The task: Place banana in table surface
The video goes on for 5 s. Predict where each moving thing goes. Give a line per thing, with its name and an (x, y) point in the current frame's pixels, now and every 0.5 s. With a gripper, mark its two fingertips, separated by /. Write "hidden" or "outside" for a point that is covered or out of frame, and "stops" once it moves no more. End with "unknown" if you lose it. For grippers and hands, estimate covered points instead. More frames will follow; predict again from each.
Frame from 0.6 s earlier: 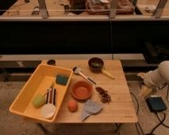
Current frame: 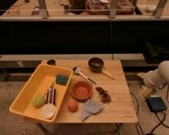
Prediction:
robot's right gripper: (139, 94)/(138, 76) (139, 94)/(138, 76) (139, 94)/(138, 76) (139, 94)/(138, 76) (132, 87)/(132, 70) (116, 75)/(119, 61) (114, 73)/(117, 61) (114, 79)/(116, 66) (110, 83)/(112, 70) (105, 79)/(107, 67) (106, 77)/(110, 66)

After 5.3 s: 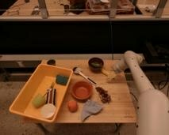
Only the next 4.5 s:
yellow banana: (108, 74) (108, 74) (107, 77) (111, 74) (117, 70) (121, 65) (116, 69) (111, 75) (107, 80) (108, 78)
robot's right gripper: (107, 78)/(110, 68) (104, 81)/(107, 72) (107, 78)/(108, 75) (111, 75)/(112, 74) (119, 72)/(119, 71) (124, 66)/(124, 65) (119, 67)/(119, 66) (113, 74)/(113, 73) (108, 81)/(108, 74) (110, 83)/(109, 68)

